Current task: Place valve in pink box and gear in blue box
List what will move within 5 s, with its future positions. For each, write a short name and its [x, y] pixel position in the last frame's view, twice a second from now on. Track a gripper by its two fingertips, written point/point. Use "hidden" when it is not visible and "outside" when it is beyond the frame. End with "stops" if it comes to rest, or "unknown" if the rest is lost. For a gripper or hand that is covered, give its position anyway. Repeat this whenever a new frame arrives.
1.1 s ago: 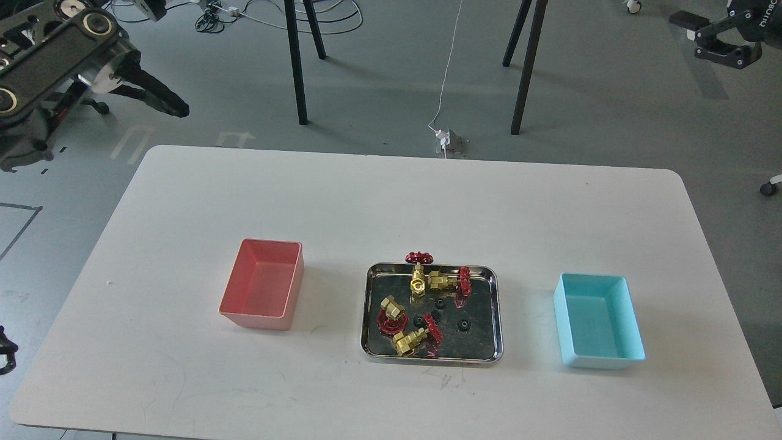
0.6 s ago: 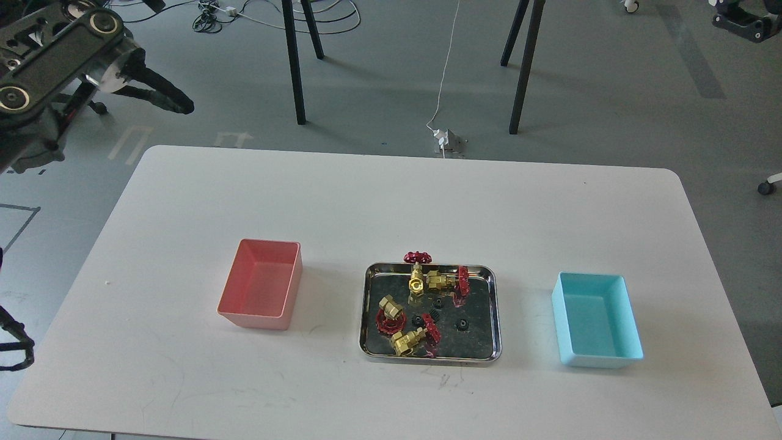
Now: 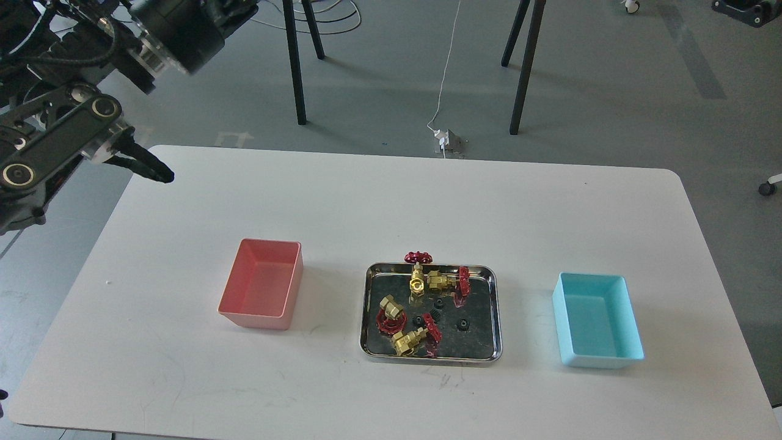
brass valve with red handwheel: [391, 317] [391, 317] [391, 317] [391, 317] [391, 315] [391, 308] [329, 243] [268, 251] [266, 262] [259, 287] [259, 287]
robot's left gripper: outside [362, 196]/[330, 147] [387, 280]/[356, 242] [412, 317]/[379, 284] [406, 311]/[382, 289] [398, 299]/[396, 296] [323, 232]/[319, 230] [265, 249]/[261, 246] [272, 260]/[250, 249] [265, 245]/[223, 231] outside/[161, 15]
robot's right gripper: outside outside outside outside outside outside outside outside outside outside [509, 118]/[543, 133]

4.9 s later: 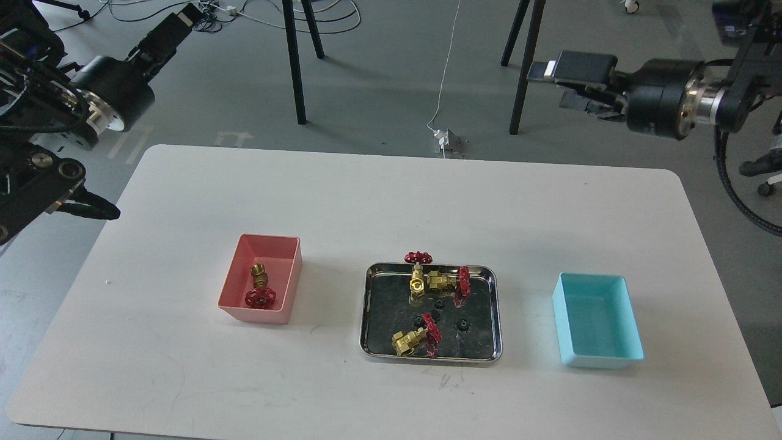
small black gear: [463, 325] [463, 325] [463, 325] hidden hidden hidden hidden [510, 310] [589, 309] [602, 320] [604, 321]
robot's left gripper: [188, 11]/[165, 43] outside outside outside outside outside outside outside outside outside outside
robot's right gripper: [525, 81]/[556, 105] [477, 329]/[501, 300] [461, 333]/[474, 303] [449, 342]/[460, 311] [451, 339]/[459, 318] [459, 337]/[465, 319] [461, 331]/[464, 325] [495, 288]/[499, 284] [597, 321]/[607, 316] [564, 276]/[600, 271] outside/[630, 22]

